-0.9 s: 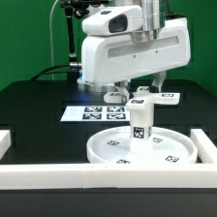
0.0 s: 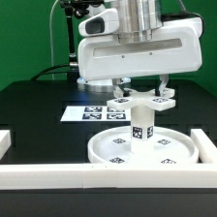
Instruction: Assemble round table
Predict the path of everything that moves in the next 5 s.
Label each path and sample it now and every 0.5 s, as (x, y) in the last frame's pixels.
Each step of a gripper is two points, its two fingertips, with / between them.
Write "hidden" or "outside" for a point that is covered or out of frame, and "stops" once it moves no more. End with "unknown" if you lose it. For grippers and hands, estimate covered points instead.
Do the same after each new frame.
gripper: (130, 101)/(156, 99) (132, 100)/(155, 101) (135, 99)/(152, 102) (140, 98)/(148, 103) (143, 94)/(150, 100) (145, 84)/(159, 89) (135, 87)/(167, 87) (133, 88)/(171, 84) (133, 91)/(167, 83) (135, 92)/(160, 82) (143, 93)/(151, 83)

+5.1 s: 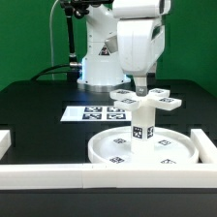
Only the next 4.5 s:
white cross-shaped table base: (144, 103) (145, 103) (144, 103) (142, 102) (140, 103) (139, 103) (139, 103) (140, 103) (142, 103) (145, 103)
white table leg: (143, 138) (143, 138) (142, 137) (140, 137) (139, 137) (138, 137) (138, 137) (139, 137) (141, 137) (143, 138)
round white tabletop: (143, 149) (143, 149) (142, 148) (141, 148) (139, 148) (138, 148) (138, 148) (140, 148) (142, 148) (143, 148)
gripper: (144, 94)/(149, 83) (147, 99)/(143, 88) (145, 102)/(142, 91) (143, 100)/(141, 93) (139, 101)/(142, 93) (131, 100)/(146, 93) (127, 99)/(149, 94) (128, 98)/(152, 95) (130, 97)/(152, 96) (135, 96)/(155, 97)

